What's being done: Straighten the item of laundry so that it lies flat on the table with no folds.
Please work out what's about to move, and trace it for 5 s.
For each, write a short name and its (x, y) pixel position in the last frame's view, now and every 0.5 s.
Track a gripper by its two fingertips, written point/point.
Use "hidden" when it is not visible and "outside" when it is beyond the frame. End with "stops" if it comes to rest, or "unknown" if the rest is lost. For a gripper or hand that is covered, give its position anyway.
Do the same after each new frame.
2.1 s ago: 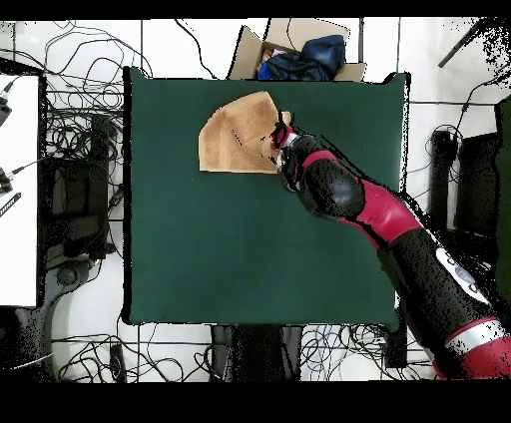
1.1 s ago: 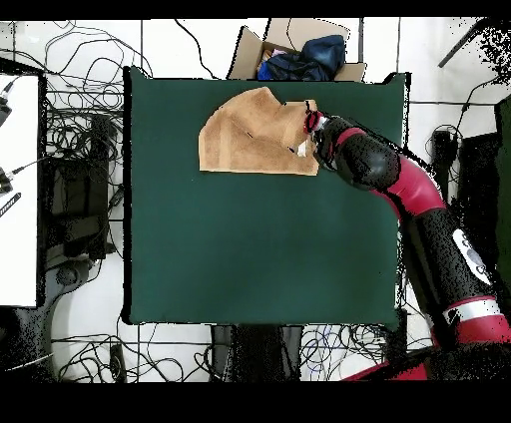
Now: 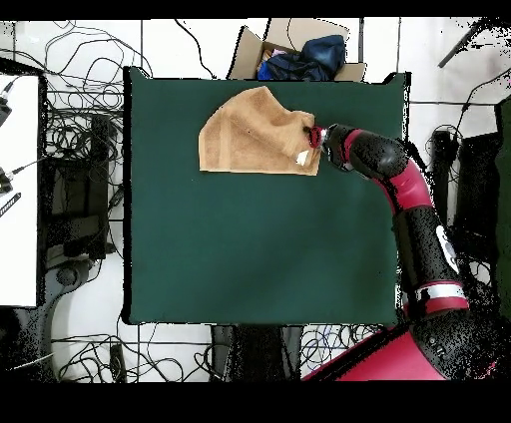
bright pink ball: hidden (488, 88) (484, 96) (488, 105) stops
gripper: (306, 128)/(307, 128) (300, 126)/(310, 125) (301, 126)/(311, 125) (314, 129)/(328, 125) (307, 124)/(324, 120) (270, 128)/(287, 126) (262, 146)/(278, 145) (265, 167)/(265, 167) (269, 178)/(269, 178) (266, 148)/(266, 148) (249, 134)/(249, 134)

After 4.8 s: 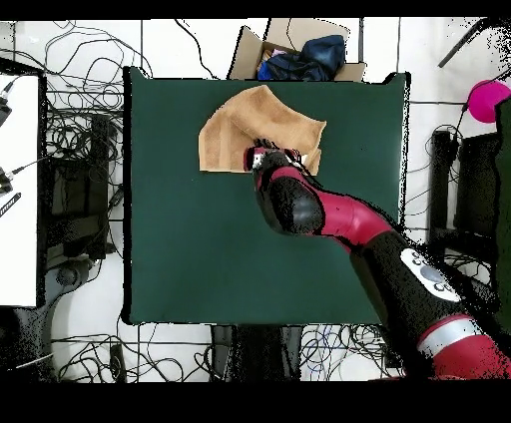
gripper: (261, 139)/(261, 139) (244, 135)/(244, 135) (230, 141)/(230, 141) (213, 148)/(213, 148) (215, 144)/(215, 144) (218, 152)/(218, 152) (218, 164)/(218, 164) (216, 161)/(216, 161) (216, 160)/(216, 160) (223, 178)/(223, 178) (252, 247)/(252, 247)

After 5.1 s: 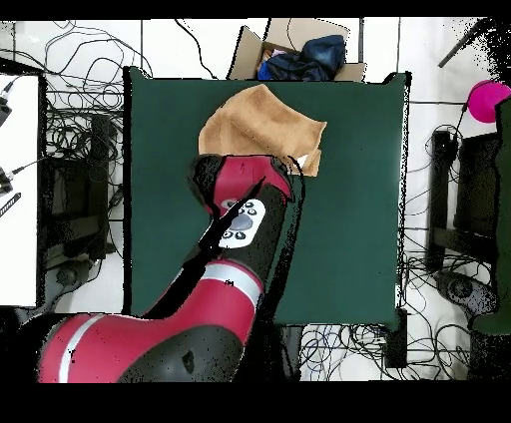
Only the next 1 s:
gripper: (255, 250)/(255, 250) (260, 212)/(260, 212) (280, 155)/(280, 155)

